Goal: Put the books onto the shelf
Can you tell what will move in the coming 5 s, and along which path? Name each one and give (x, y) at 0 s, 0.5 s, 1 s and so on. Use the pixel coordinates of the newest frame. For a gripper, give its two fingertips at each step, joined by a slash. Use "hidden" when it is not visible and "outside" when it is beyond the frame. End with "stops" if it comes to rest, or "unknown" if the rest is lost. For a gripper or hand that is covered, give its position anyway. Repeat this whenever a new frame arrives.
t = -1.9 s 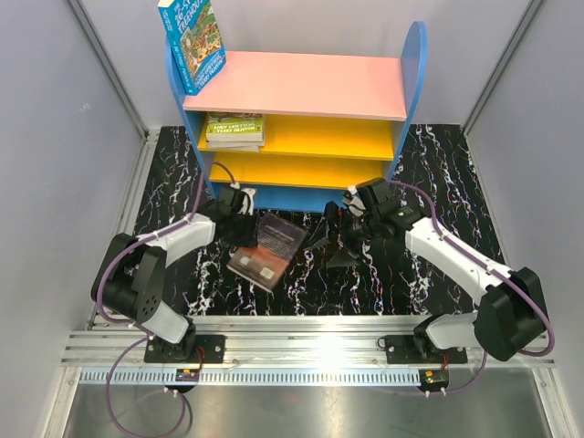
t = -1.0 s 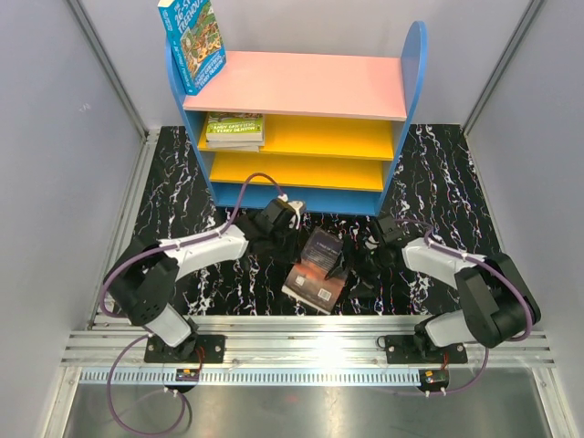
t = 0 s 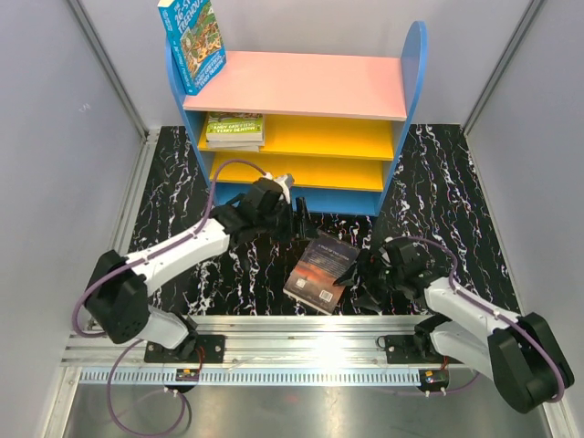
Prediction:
dark paperback book: (321, 272) (323, 273) (323, 271) (322, 263) (324, 238) (332, 245) (337, 245) (346, 244) (352, 241) (355, 245) (351, 252)
robot's left gripper: (299, 239)/(318, 237) (298, 276)/(323, 278) (307, 275)/(320, 275) (315, 269)/(319, 268) (315, 246)/(318, 244) (326, 258)/(329, 256) (284, 216)/(318, 214) (312, 231)/(349, 247) (351, 245)/(384, 267) (358, 253)/(364, 257) (334, 271)/(340, 275)
robot's right gripper: (335, 284)/(353, 302) (329, 279)/(347, 297) (324, 277)/(339, 297) (331, 276)/(348, 294) (335, 259)/(346, 279) (332, 252)/(337, 265) (339, 249)/(342, 253) (345, 242)/(349, 246) (348, 241)/(352, 246) (350, 243)/(355, 249) (338, 235)/(355, 253)

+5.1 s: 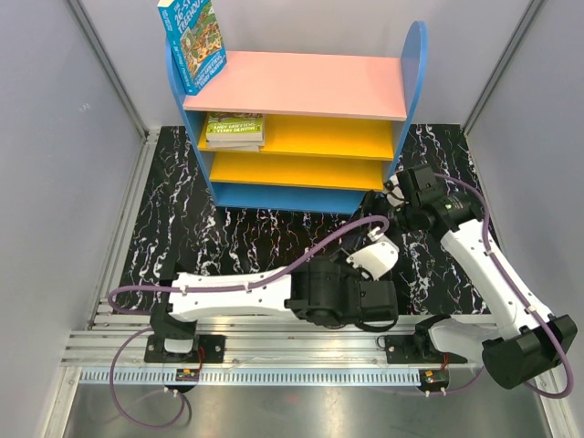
dark paperback book: (349, 254) (340, 265) (346, 262) (353, 260) (345, 253) (281, 240) (238, 130) (215, 54) (224, 46) (218, 54) (221, 45)
robot's left gripper: (333, 273)/(339, 278) (337, 279)/(344, 286) (341, 260)/(370, 290) (350, 254)/(365, 268) (354, 256)/(359, 260) (283, 226)/(290, 229) (265, 132)/(273, 135) (201, 35)/(209, 34) (216, 32)/(223, 31) (205, 56)/(213, 55) (207, 43)/(215, 42)
robot's right gripper: (336, 236)/(353, 254) (340, 249)/(345, 254) (352, 245)/(358, 249) (355, 244)/(361, 249) (357, 238)/(369, 249) (369, 187)/(398, 205) (387, 184)/(418, 203) (393, 190)/(425, 209) (390, 194)/(423, 212) (385, 196)/(419, 213) (381, 204)/(415, 221)

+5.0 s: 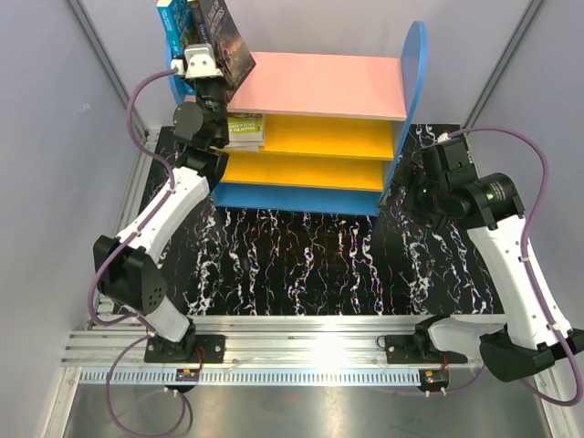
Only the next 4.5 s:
dark paperback book: (222, 45) (222, 36) (206, 40) (205, 42) (204, 42) (203, 44) stops
robot's left gripper: (208, 43)/(215, 42) (209, 34)/(216, 34) (190, 44)/(202, 43) (182, 47)/(212, 43) (183, 49)/(207, 45) (182, 51)/(212, 46) (163, 69)/(195, 62) (146, 91)/(178, 82) (136, 154)/(175, 141) (150, 228)/(184, 215)
robot's right gripper: (381, 204)/(415, 221) (377, 209)/(411, 225) (374, 209)/(408, 224) (373, 210)/(406, 225) (372, 212)/(406, 226) (371, 212)/(405, 227) (371, 211)/(404, 225) (369, 213)/(400, 228) (374, 212)/(405, 225) (403, 230)/(429, 241)

